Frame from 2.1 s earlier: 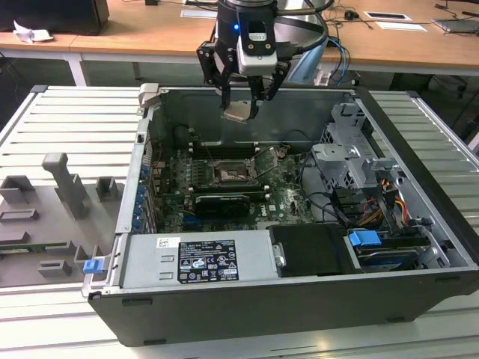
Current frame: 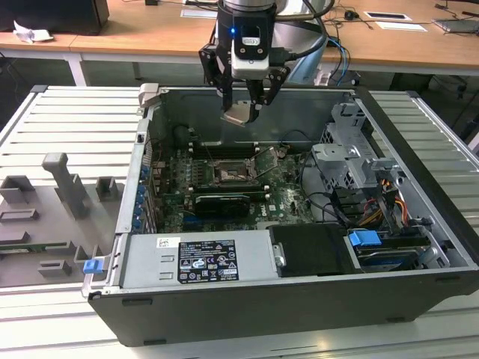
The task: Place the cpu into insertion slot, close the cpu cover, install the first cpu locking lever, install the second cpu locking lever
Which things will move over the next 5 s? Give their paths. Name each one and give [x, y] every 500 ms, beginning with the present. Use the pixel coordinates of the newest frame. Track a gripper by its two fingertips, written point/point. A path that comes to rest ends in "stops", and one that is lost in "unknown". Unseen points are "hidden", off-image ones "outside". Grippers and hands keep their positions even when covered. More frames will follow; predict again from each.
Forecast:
gripper: [251, 123]/[229, 115] [251, 124]/[230, 114] [251, 124]/[230, 114] [251, 125]/[232, 115] [251, 127]/[233, 115] [251, 128]/[234, 116] [251, 129]/[235, 116] stops

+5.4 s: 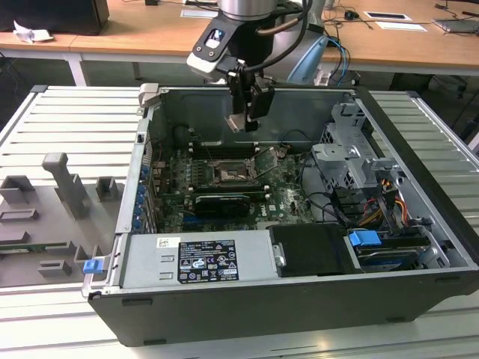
silver CPU chip: [239, 121] [239, 123] [239, 125] [239, 127] [239, 128] [239, 130] [239, 131] [239, 133] [239, 134] [238, 136] [238, 139]
gripper: [249, 134]/[239, 119] [249, 136]/[239, 121] [248, 138]/[239, 122] [248, 139]/[239, 123] [248, 140]/[239, 125] [247, 142]/[239, 126] [247, 143]/[239, 128] [246, 145]/[239, 129] [246, 146]/[239, 131] [245, 148]/[239, 132] [245, 150]/[239, 134]

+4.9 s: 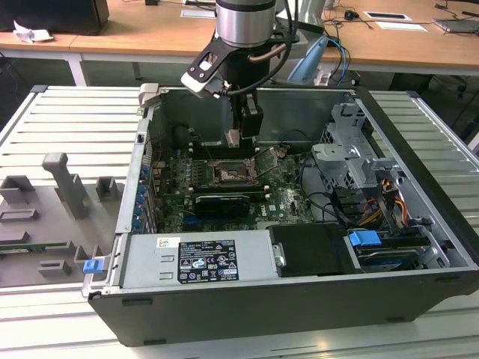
silver CPU chip: [238, 138] [238, 139] [238, 140] [238, 142] [238, 143] [238, 144] [238, 147] [237, 149] [237, 153] [236, 155] [236, 158]
gripper: [245, 150]/[239, 134] [244, 151]/[239, 135] [244, 152]/[240, 136] [244, 153]/[240, 137] [243, 154]/[240, 138] [243, 156]/[241, 140] [242, 158]/[241, 142] [241, 162]/[240, 146] [241, 165]/[239, 149] [241, 166]/[238, 150] [240, 169]/[237, 153]

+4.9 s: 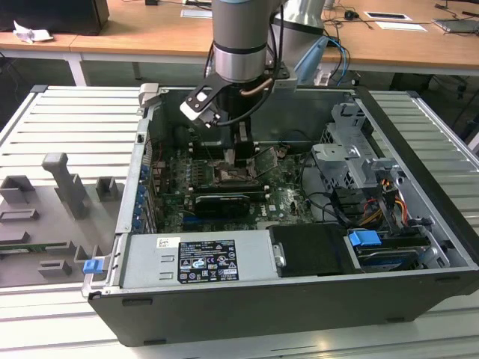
silver CPU chip: [236, 157] [235, 160] [234, 162] [233, 165] [233, 166] stops
gripper: [240, 169]/[237, 153] [239, 171]/[237, 155] [239, 173]/[236, 158] [236, 176]/[234, 160] [235, 178]/[233, 162] [235, 179]/[233, 164] stops

